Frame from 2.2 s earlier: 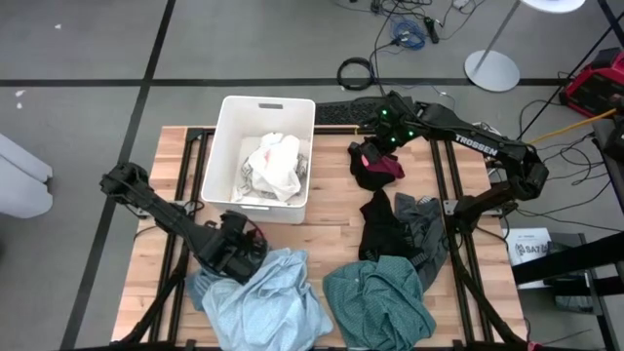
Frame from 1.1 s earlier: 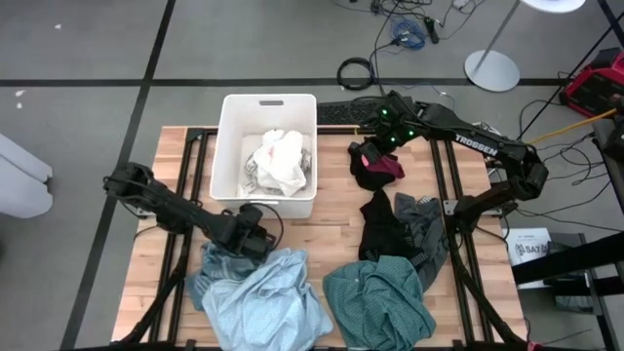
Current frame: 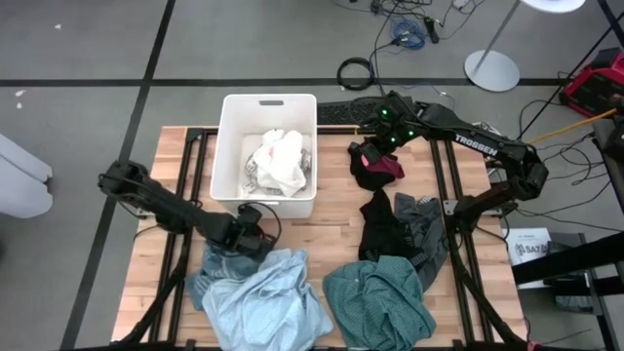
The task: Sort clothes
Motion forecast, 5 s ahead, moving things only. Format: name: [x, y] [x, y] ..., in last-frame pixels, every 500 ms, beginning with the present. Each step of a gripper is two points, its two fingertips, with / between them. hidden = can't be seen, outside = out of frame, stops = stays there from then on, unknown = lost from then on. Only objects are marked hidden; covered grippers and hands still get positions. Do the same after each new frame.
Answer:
maroon and pink sock: hidden [240, 221] [243, 186] [268, 159] [284, 153] [294, 152] [326, 150] [394, 142] [401, 146] [409, 156] [409, 162]
robot's left gripper: [259, 230]/[259, 230] [251, 205]/[251, 205] [242, 164]/[242, 164] [279, 133]/[279, 133] [293, 131]/[293, 132] [297, 129]/[297, 130] [285, 124]/[286, 126] [261, 112]/[264, 114] stops
robot's right gripper: [366, 152]/[366, 152] [364, 151]/[364, 151] [333, 151]/[333, 151] [322, 144]/[318, 140] [301, 157]/[299, 141] [300, 149]/[300, 148] [325, 124]/[325, 124] [386, 133]/[386, 133] [399, 137]/[399, 137] [416, 143]/[416, 143] [412, 145]/[419, 143]

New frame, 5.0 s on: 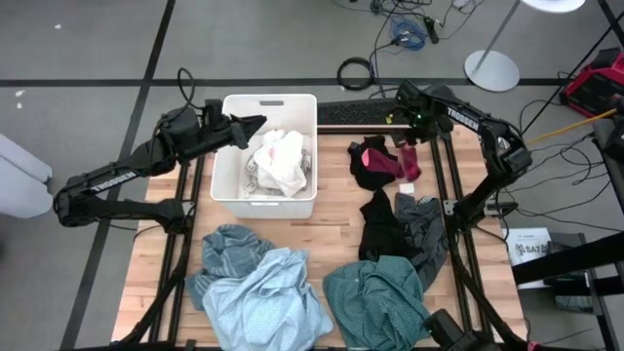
maroon and pink sock: [383, 165] [383, 165] [387, 160] [396, 153] [403, 156] [411, 158] stops
robot's left gripper: [262, 116]/[266, 117] [262, 116]/[266, 117] [262, 116]/[266, 117] [262, 117]/[266, 119] [262, 117]/[265, 117] [261, 116]/[265, 116] [262, 117]/[266, 118] [263, 121]/[267, 123] [264, 129]/[268, 131] [270, 153]/[273, 158] [268, 159]/[271, 165]
robot's right gripper: [412, 145]/[419, 143] [378, 159]/[386, 154] [379, 159]/[379, 159] [408, 138]/[408, 138] [416, 144]/[416, 144] [409, 153]/[410, 153] [405, 137]/[412, 135] [405, 187]/[412, 183] [379, 224]/[384, 219] [365, 245]/[368, 239] [359, 235]/[363, 230]

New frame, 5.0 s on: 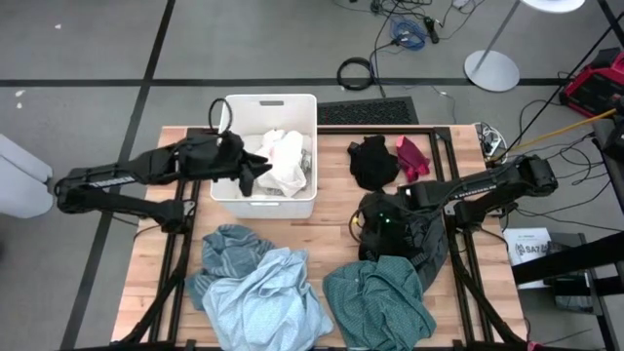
robot's left gripper: [268, 159]/[271, 165] [231, 108]/[240, 113] [216, 94]/[225, 93] [217, 94]/[225, 93] [243, 125]/[248, 129] [245, 160]/[247, 167] [261, 163]/[263, 170] [270, 170]/[272, 177] stops
robot's right gripper: [359, 235]/[363, 230] [348, 219]/[353, 214] [353, 197]/[357, 191] [355, 194]/[359, 188] [338, 211]/[343, 208] [325, 241]/[329, 238] [348, 243]/[352, 241] [365, 269]/[368, 266] [373, 289]/[386, 283] [372, 304]/[387, 298] [365, 300]/[365, 300]

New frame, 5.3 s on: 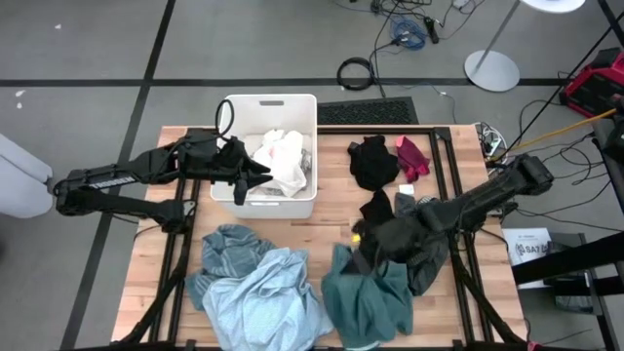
teal patterned shirt: [367, 297] [359, 248] [351, 198] [345, 163] [351, 182] [356, 201] [360, 208] stops
robot's left gripper: [271, 170]/[272, 177] [275, 177]/[273, 185] [304, 175]/[302, 183] [316, 182]/[312, 191] [310, 176]/[306, 185] [298, 157]/[291, 166] [274, 182]/[271, 189] [298, 158]/[293, 165] [334, 168]/[333, 176] [339, 180]/[336, 190] [343, 195]/[339, 206]
robot's right gripper: [340, 270]/[340, 270] [324, 194]/[324, 193] [352, 122]/[351, 121] [363, 119]/[363, 119] [407, 114]/[407, 113] [374, 162]/[373, 161] [375, 163]/[374, 162] [366, 169]/[366, 168] [362, 164]/[361, 163] stops

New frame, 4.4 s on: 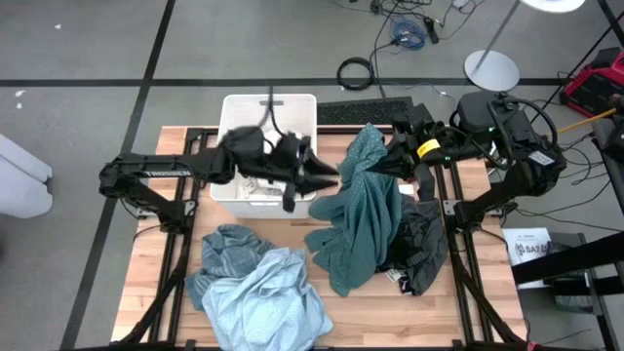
teal patterned shirt: [359, 214] [359, 213] [356, 212] [357, 213] [327, 211] [302, 218] [295, 215] [295, 215] [299, 215] [316, 214] [356, 166]
robot's left gripper: [338, 174]/[336, 184] [343, 189]/[340, 200] [344, 199]/[341, 209] [341, 196]/[341, 196] [275, 179]/[275, 179] [250, 158]/[250, 158] [250, 150]/[250, 150] [250, 150]/[250, 150] [250, 149]/[250, 149] [275, 161]/[275, 161] [305, 104]/[305, 104]
robot's right gripper: [362, 164]/[361, 163] [361, 163]/[361, 162] [354, 158]/[354, 158] [358, 161]/[357, 160] [365, 175]/[365, 174] [355, 196]/[360, 183] [336, 217]/[340, 205] [320, 215]/[324, 204] [316, 214]/[318, 210] [364, 194]/[364, 194] [432, 94]/[432, 94]

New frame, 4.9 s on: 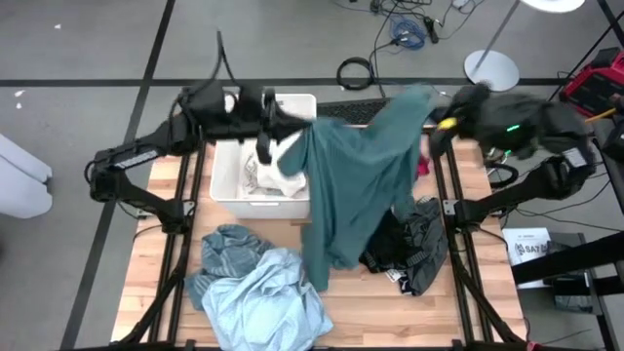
teal patterned shirt: [353, 179] [369, 125] [358, 184] [358, 222] [350, 238] [346, 249] [344, 253] stops
robot's left gripper: [308, 119]/[308, 119] [292, 85]/[292, 85] [319, 194]/[319, 194] [275, 235]/[275, 235] [292, 224]/[292, 224] [317, 246]/[317, 246] [304, 259]/[304, 260] [307, 251]/[308, 251] [302, 250]/[303, 252] [295, 236]/[294, 239] [308, 235]/[308, 238]
robot's right gripper: [423, 109]/[423, 109] [458, 70]/[458, 70] [412, 165]/[412, 165] [426, 206]/[426, 206] [405, 197]/[405, 197] [400, 213]/[400, 213] [358, 233]/[358, 233] [342, 249]/[342, 249] [335, 256]/[341, 246] [337, 245]/[349, 235] [395, 249]/[409, 239]

